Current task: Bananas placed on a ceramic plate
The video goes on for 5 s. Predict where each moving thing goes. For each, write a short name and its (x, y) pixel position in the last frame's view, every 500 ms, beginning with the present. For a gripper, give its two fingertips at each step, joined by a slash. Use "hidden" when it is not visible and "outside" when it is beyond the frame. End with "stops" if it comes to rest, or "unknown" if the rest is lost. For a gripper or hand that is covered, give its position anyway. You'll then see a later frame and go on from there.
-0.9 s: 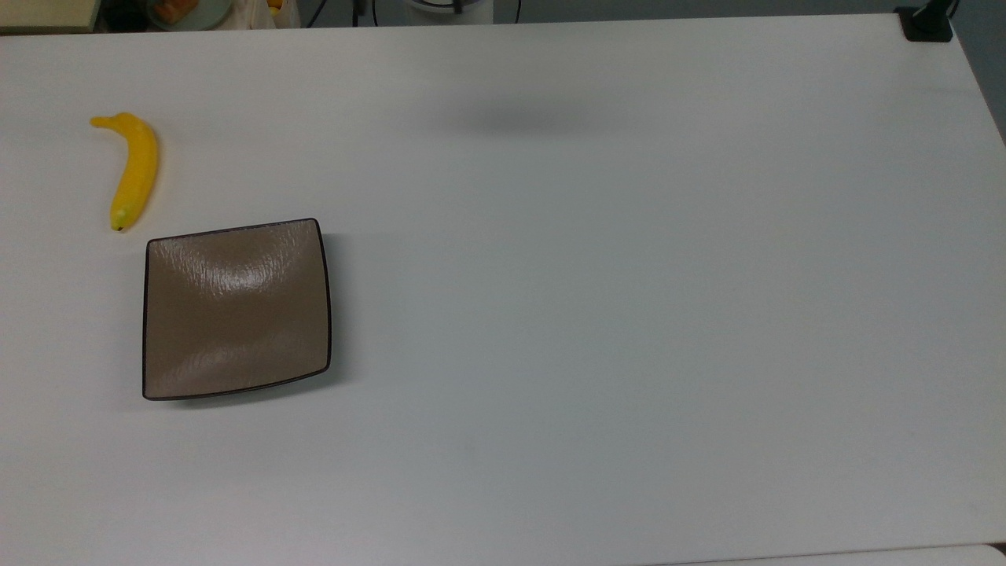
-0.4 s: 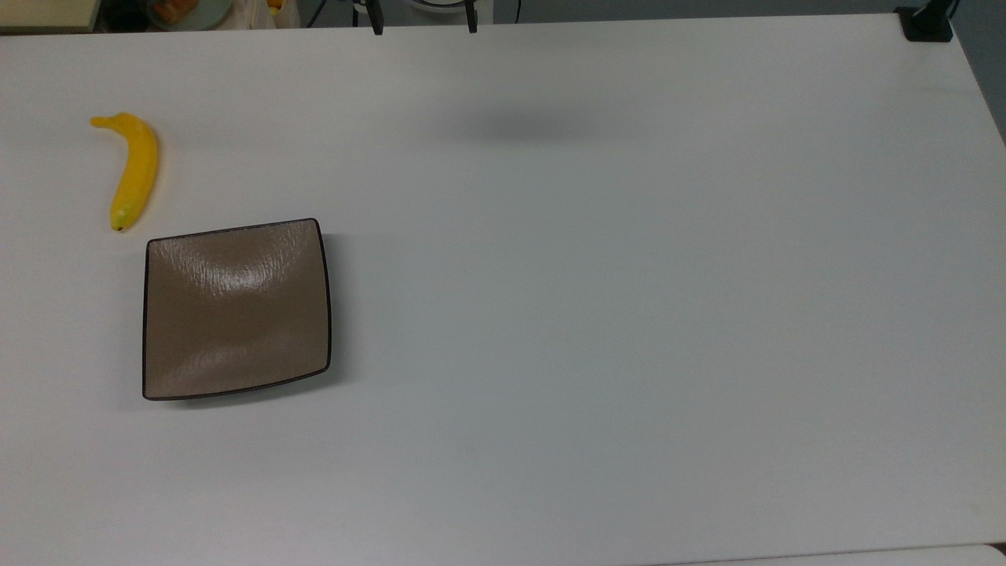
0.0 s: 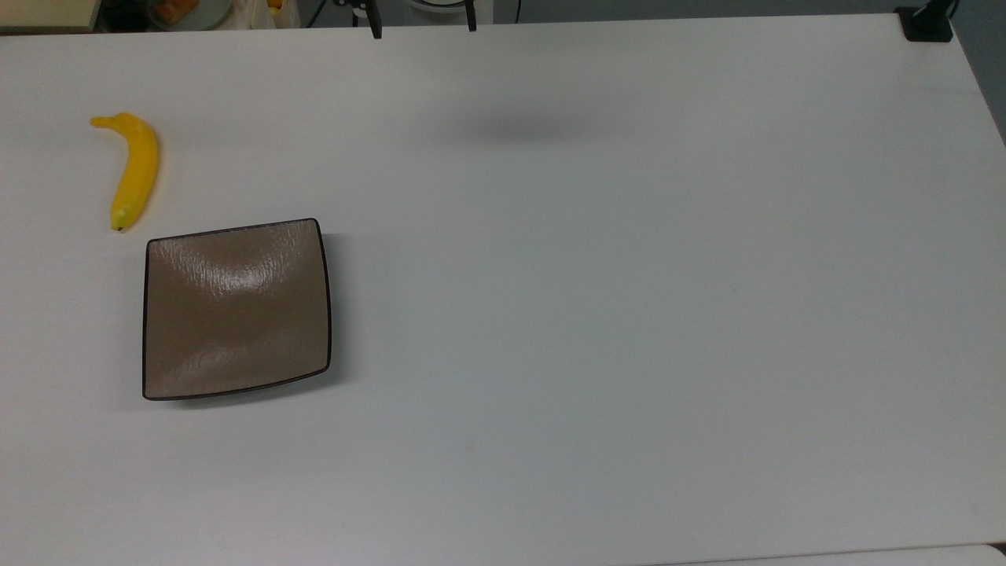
yellow banana: (140, 165) (140, 165) (140, 165) (140, 165) (140, 165) (140, 165) (140, 165) (141, 166) (140, 167) (135, 165) (116, 154)
gripper: (381, 35)/(467, 28) (291, 44)/(375, 22) (141, 54)/(227, 45) (76, 95)/(158, 91) (65, 132)/(140, 131) (84, 166)/(154, 164) (111, 180)/(170, 178) (123, 182)/(165, 180) (130, 181)/(154, 180) (124, 179)/(150, 179) (104, 169)/(134, 169)

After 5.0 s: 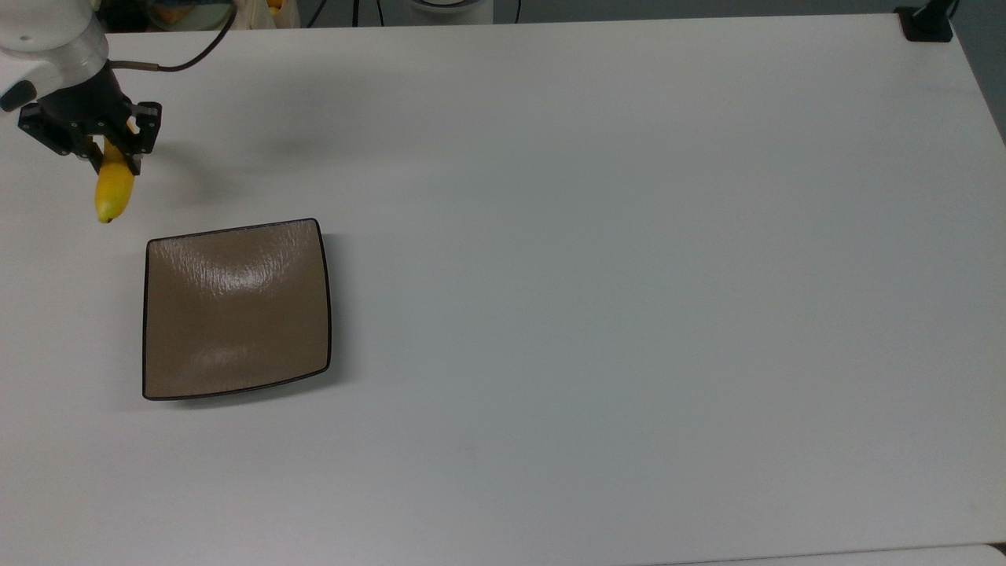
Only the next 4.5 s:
yellow banana: (116, 154) (138, 180) (207, 255) (234, 297) (243, 313) (245, 317) (245, 318) (263, 307) (256, 307) (252, 311)
gripper: (104, 169)/(134, 169) (126, 193)/(158, 193) (193, 262)/(222, 265) (223, 307)/(251, 310) (231, 320)/(258, 323) (230, 325)/(258, 328) (230, 325)/(258, 328) (202, 316)/(277, 324) (182, 263)/(266, 272) (275, 31)/(366, 31)

